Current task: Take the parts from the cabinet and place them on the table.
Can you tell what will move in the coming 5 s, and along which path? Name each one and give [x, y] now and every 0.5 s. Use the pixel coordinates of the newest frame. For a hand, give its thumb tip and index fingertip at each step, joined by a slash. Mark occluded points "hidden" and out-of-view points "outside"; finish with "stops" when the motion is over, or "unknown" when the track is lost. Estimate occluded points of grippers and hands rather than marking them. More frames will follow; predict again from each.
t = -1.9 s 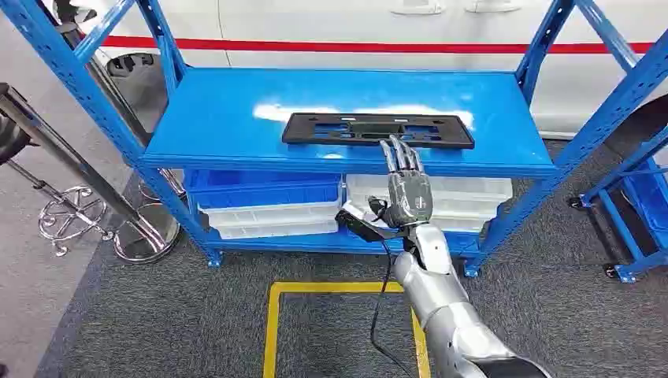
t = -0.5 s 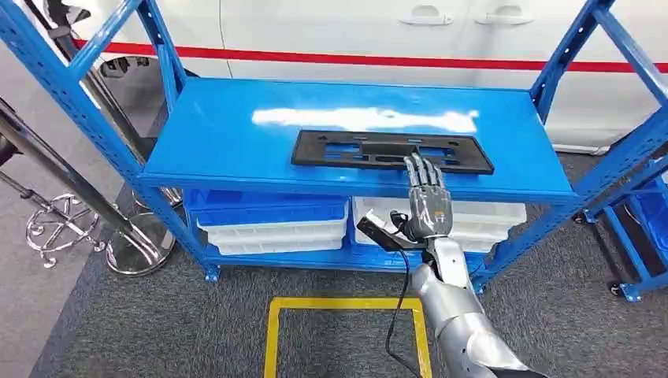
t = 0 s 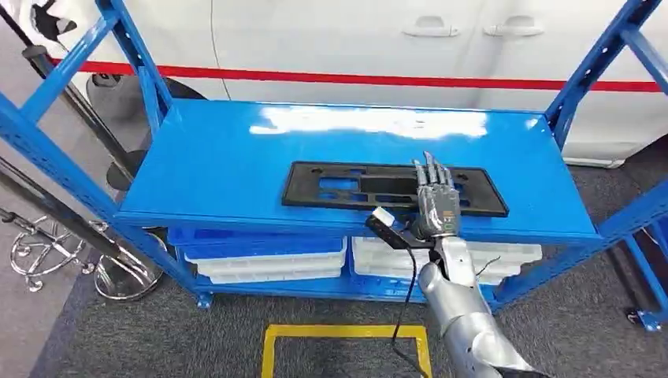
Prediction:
black plastic license plate bracket: [395, 188] [398, 198] [400, 190] [405, 189] [401, 184] [403, 202] [389, 251] [363, 279] [369, 259] [385, 228] [401, 197]
right five-fingered robot hand: [406, 214]/[414, 160] [407, 215]/[416, 160] [410, 208]/[411, 176] [416, 203]/[415, 184] [426, 194]/[425, 175] [437, 191]/[430, 173] [424, 211]/[410, 194] [380, 248]/[368, 229] [392, 225]/[381, 206] [419, 187]/[407, 167] [447, 148]/[434, 127]

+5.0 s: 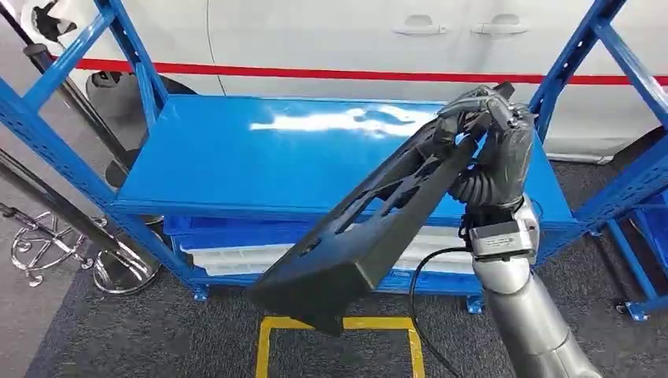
black plastic license plate bracket: [401, 197] [388, 233] [376, 269] [360, 302] [357, 293] [342, 283] [323, 275] [285, 266] [245, 263] [211, 276] [196, 282]
right five-fingered robot hand: [447, 148]/[434, 127] [432, 193]/[419, 172] [418, 237]/[404, 218] [404, 273]/[392, 254] [389, 269]/[379, 250] [364, 259]/[352, 240] [337, 250]/[323, 230] [292, 241]/[275, 220] [245, 236]/[225, 214] [214, 243]/[192, 222] [202, 244]/[183, 226]

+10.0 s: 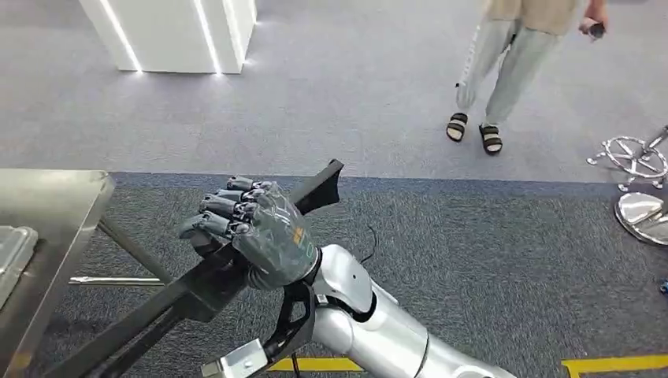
black plastic license plate bracket: [192, 293] [200, 296] [205, 298] [203, 298] [201, 298] [209, 292] [245, 261] [269, 254] [282, 254] [291, 251] [359, 181]
right five-fingered robot hand: [201, 252]/[179, 235] [218, 249]/[198, 230] [222, 252]/[202, 234] [219, 252]/[200, 234] [215, 252]/[197, 234] [223, 249]/[205, 232] [269, 226]/[253, 209] [293, 219]/[280, 201] [305, 219]/[292, 202] [313, 218]/[300, 201] [386, 154]/[373, 133]

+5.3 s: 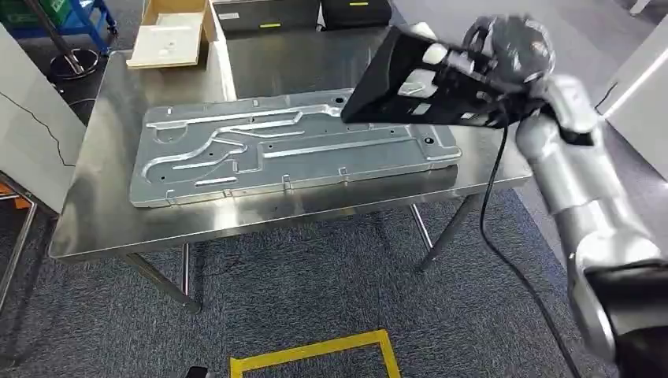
black plastic license plate bracket: [449, 84] [437, 111] [424, 137] [414, 151] [398, 134] [384, 83] [373, 103] [372, 112] [374, 119] [376, 107] [367, 79]
right five-fingered robot hand: [478, 65]/[467, 40] [454, 92]/[441, 69] [429, 119]/[416, 99] [418, 131]/[405, 112] [411, 114]/[397, 94] [403, 64]/[386, 40] [393, 81]/[376, 56] [392, 87]/[375, 62] [394, 91]/[377, 66] [398, 83]/[382, 57] [389, 49]/[373, 20]

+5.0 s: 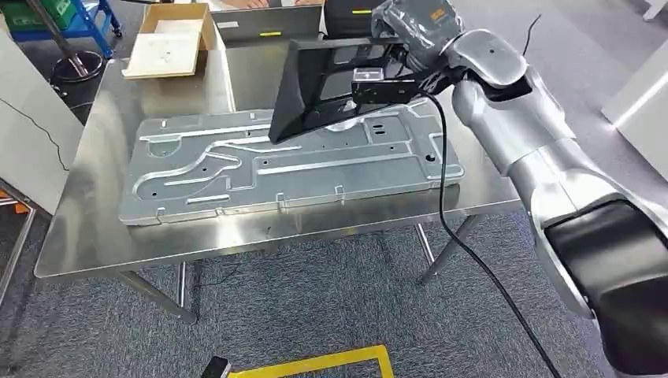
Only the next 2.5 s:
black plastic license plate bracket: [367, 79] [372, 94] [359, 119] [313, 163] [288, 192] [286, 193]
right five-fingered robot hand: [389, 49]/[373, 20] [389, 64]/[357, 14] [392, 74]/[351, 4] [419, 64]/[388, 2] [451, 66]/[427, 2] [467, 92]/[454, 23]

